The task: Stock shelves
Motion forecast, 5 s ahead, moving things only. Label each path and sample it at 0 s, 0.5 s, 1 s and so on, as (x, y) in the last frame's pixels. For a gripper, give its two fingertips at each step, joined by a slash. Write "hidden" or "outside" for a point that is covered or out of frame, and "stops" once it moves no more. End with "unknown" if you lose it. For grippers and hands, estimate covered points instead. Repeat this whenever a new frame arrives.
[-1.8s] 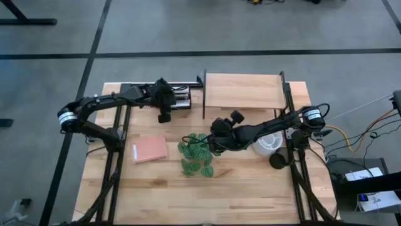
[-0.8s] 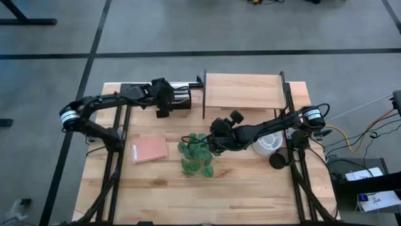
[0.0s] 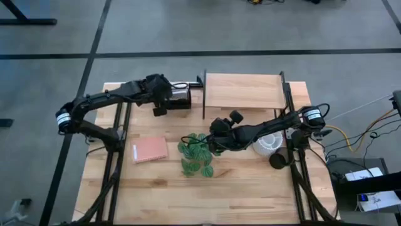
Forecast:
white notebook: (171, 99) (164, 104) (159, 133) (150, 140) (149, 142) (150, 148) stops
left gripper: (165, 98)/(165, 95) (158, 102)/(158, 99) (154, 132)/(154, 130) (146, 142)/(145, 139) (146, 144)/(145, 142) (147, 149)/(145, 146) stops

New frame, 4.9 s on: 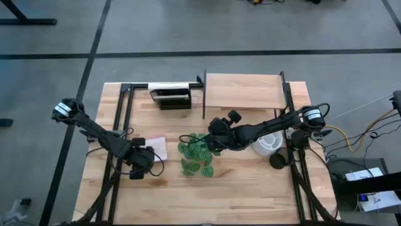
pink notebook: (149, 146) (149, 145) (150, 142) (150, 139) (150, 138) (150, 138) (150, 138) (150, 138) (150, 138) (150, 138) hidden
white notebook: (150, 149) (152, 148) (150, 143) (150, 139) stops
green notebook: (170, 99) (170, 99) (170, 99) (170, 99) (170, 99) (170, 99) (170, 98) (170, 97) (170, 96) (167, 92) (160, 111)
left gripper: (147, 151)/(147, 148) (148, 150)/(148, 147) (146, 147)/(146, 144) (149, 149)/(149, 142) (153, 139)/(152, 130) (159, 123)/(155, 113) (164, 105)/(161, 97) (165, 100)/(162, 95) (165, 96)/(163, 93) (161, 93)/(159, 90) (155, 109)/(153, 106)

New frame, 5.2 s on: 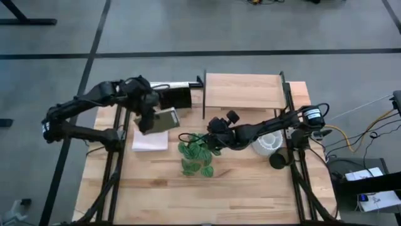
green notebook: (157, 121) (153, 130) (152, 135) stops
left gripper: (152, 117)/(151, 114) (150, 128)/(149, 125) (149, 136)/(149, 133) (149, 138)/(149, 134) (150, 141)/(150, 135) (150, 144)/(150, 136) (153, 139)/(152, 130) (158, 122)/(156, 114) (164, 106)/(161, 97) (163, 101)/(160, 92) (161, 100)/(158, 90)
right gripper: (213, 145)/(222, 131) (212, 142)/(221, 129) (212, 142)/(221, 128) (212, 142)/(221, 128) (212, 142)/(221, 128) (212, 142)/(221, 128) (212, 144)/(221, 130) (212, 149)/(221, 135) (212, 153)/(221, 140) stops

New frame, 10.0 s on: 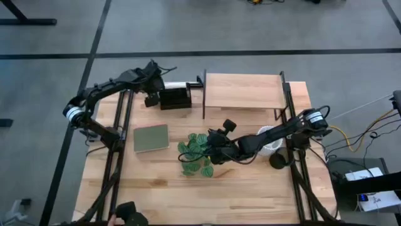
black paperback book: (167, 92) (167, 92) (168, 92) (167, 92) (169, 96) (170, 116) (160, 137) (150, 126) (147, 119) (147, 122) (150, 130)
left gripper: (156, 96)/(156, 86) (156, 95)/(156, 87) (157, 93)/(157, 88) (156, 94)/(155, 89) (156, 98)/(155, 93) (155, 117)/(154, 112) (146, 136)/(145, 131) (139, 126)/(138, 121) (138, 124)/(136, 119) (138, 125)/(137, 120) (140, 133)/(139, 128)

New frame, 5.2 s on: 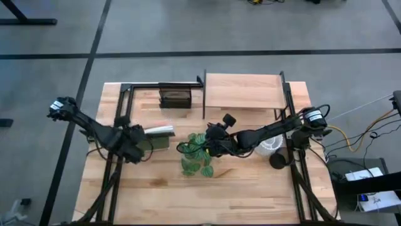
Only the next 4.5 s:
green notebook: (151, 137) (151, 139) (152, 145) (153, 148) (153, 152) stops
black paperback book: (151, 134) (147, 131) (151, 136) (150, 140) (151, 145) stops
left gripper: (141, 137)/(140, 132) (139, 138)/(137, 133) (143, 142)/(141, 137) (143, 146)/(142, 141) (144, 150)/(143, 145) (145, 153)/(144, 145) (145, 155)/(144, 145) (146, 158)/(146, 145) (150, 159)/(152, 146) (157, 148)/(158, 136)
right gripper: (211, 148)/(221, 134) (211, 148)/(221, 134) (211, 148)/(221, 134) (211, 145)/(221, 132) (211, 145)/(221, 131) (213, 145)/(221, 131) (215, 145)/(223, 131) (218, 149)/(224, 134) (229, 163)/(235, 147) (235, 173)/(243, 158)

